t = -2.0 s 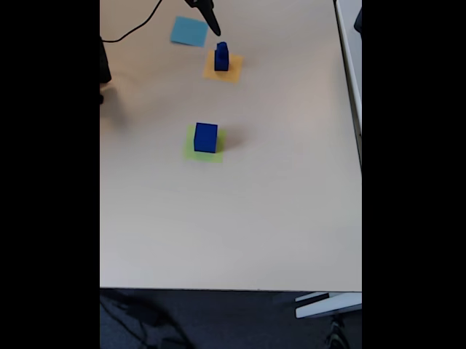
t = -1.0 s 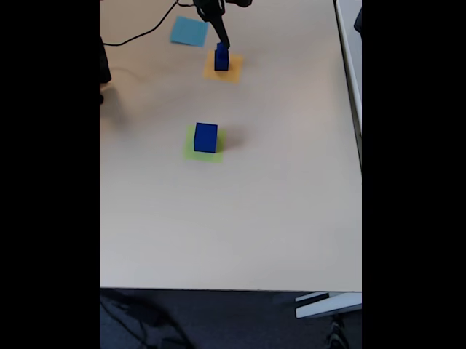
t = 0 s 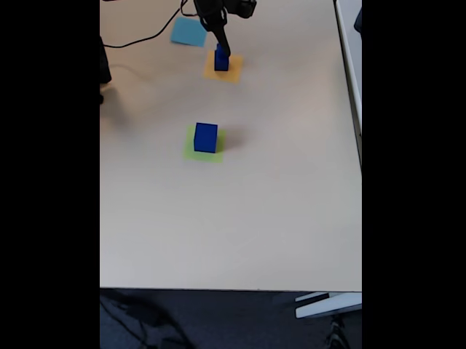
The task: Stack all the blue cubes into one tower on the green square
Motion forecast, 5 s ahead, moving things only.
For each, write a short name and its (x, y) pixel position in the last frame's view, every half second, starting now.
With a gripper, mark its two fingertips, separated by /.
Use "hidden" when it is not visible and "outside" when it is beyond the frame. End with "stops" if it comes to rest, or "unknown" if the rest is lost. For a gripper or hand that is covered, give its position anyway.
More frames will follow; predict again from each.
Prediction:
gripper: (223, 33)/(230, 57) (224, 38)/(230, 61) (224, 39)/(230, 62) (224, 41)/(231, 62) (224, 42)/(230, 61) (224, 44)/(229, 61) (224, 44)/(227, 57) (224, 44)/(226, 52) (224, 45)/(225, 48) (223, 45)/(224, 47) (222, 42)/(223, 43)

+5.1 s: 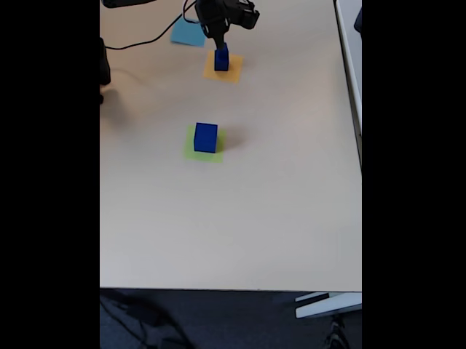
tiny blue cube: (221, 45) (214, 76) (211, 101) (209, 113) (207, 125) (207, 128) (208, 130) (211, 130) stops
gripper: (221, 45)/(221, 47) (215, 74)/(215, 76) (213, 100)/(213, 101) (211, 118)/(210, 120) (209, 127)/(209, 128) (209, 127)/(209, 129) (208, 129)/(208, 132) (209, 128)/(208, 138) (222, 105)/(222, 121) (239, 37)/(240, 57) (231, 21)/(231, 43)

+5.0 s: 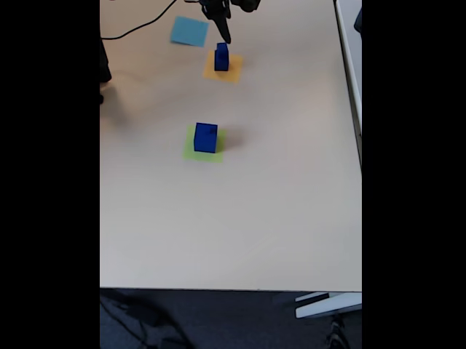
small blue cube: (222, 50) (222, 50) (222, 50) (222, 50) (222, 50) (222, 49) (221, 48) (222, 50) (222, 50) (219, 42) (215, 29)
gripper: (231, 21)/(231, 43) (231, 32)/(232, 54) (229, 34)/(231, 55) (225, 41)/(226, 60) (224, 46)/(225, 63) (224, 47)/(226, 60) (223, 49)/(224, 60) (225, 49)/(227, 61) (225, 49)/(226, 55) (220, 50)/(221, 55) (224, 38)/(224, 43)

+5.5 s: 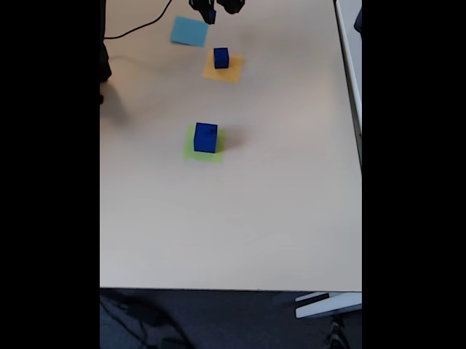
small blue cube: (210, 16) (202, 19) (195, 27) (195, 27) (193, 29) (191, 31) (191, 31) (191, 31) (191, 31) (191, 31) hidden
gripper: (215, 17)/(214, 22) (209, 16)/(207, 21) (197, 31)/(195, 35) (199, 26)/(197, 31) (196, 30)/(194, 35) (196, 30)/(193, 38) (203, 25)/(198, 39) (222, 18)/(218, 37) (230, 27)/(227, 49) (237, 47)/(238, 69) (236, 79)/(239, 99)

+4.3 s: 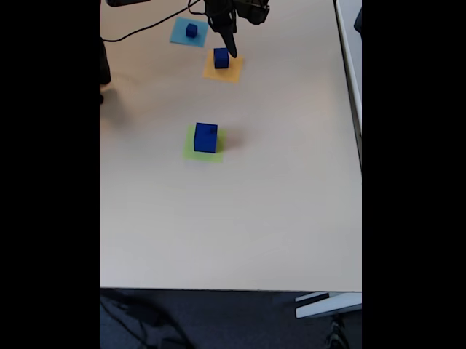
gripper: (237, 34)/(237, 57) (237, 69)/(239, 89) (232, 91)/(234, 110) (220, 108)/(221, 127) (214, 119)/(214, 135) (213, 120)/(214, 135) (210, 123)/(210, 136) (208, 127)/(207, 140) (208, 126)/(207, 138) stops

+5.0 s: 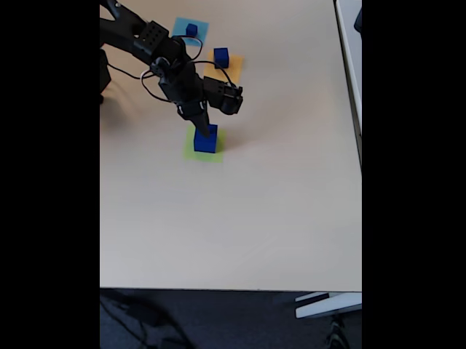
tiny blue cube: (212, 131) (209, 130) (207, 129) (210, 107) (217, 46) (213, 18) (201, 18) (195, 21) (193, 22) stops
gripper: (210, 126)/(209, 135) (210, 127)/(209, 135) (209, 127)/(209, 128) (210, 118)/(210, 120) (221, 43)/(220, 45) (221, 14)/(221, 16) (203, 21)/(202, 23) (197, 20)/(196, 22) (196, 23)/(196, 24) (198, 22)/(198, 23) (195, 27)/(194, 29)

